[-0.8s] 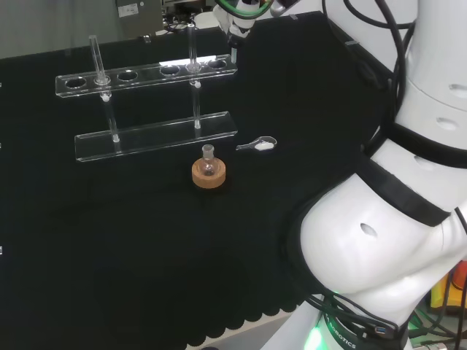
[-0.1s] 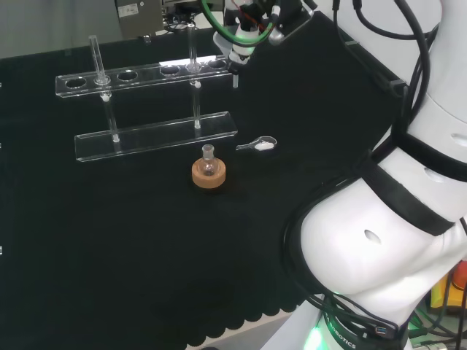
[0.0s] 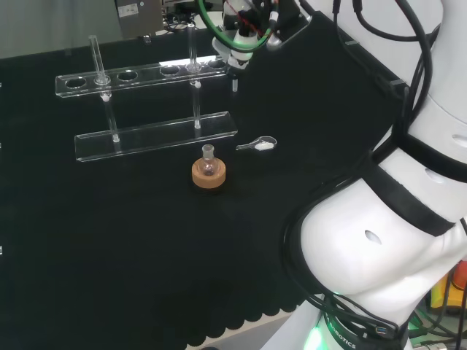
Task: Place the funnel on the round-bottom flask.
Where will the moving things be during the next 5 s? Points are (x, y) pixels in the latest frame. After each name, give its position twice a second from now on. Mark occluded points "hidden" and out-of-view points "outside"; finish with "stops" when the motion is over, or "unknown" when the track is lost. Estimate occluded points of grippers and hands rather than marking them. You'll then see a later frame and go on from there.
clear plastic funnel: (231, 53) (223, 73) (215, 91) (209, 97) (203, 103) (203, 108) (204, 113) (201, 114) (202, 116) (202, 118) (203, 121)
robot's hand: (242, 54) (229, 73) (226, 94) (219, 105) (211, 104) (214, 109) (214, 112) (211, 114) (211, 116) (210, 118) (211, 122)

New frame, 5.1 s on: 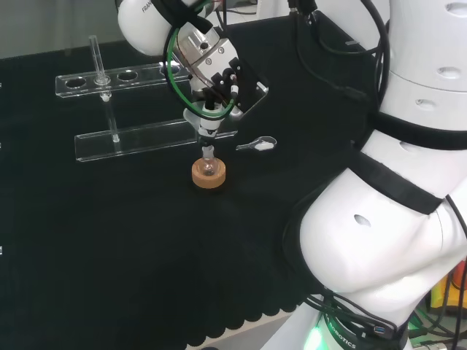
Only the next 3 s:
clear plastic funnel: (204, 122) (204, 125) (204, 125) (206, 126) (207, 127) (205, 128) (203, 131)

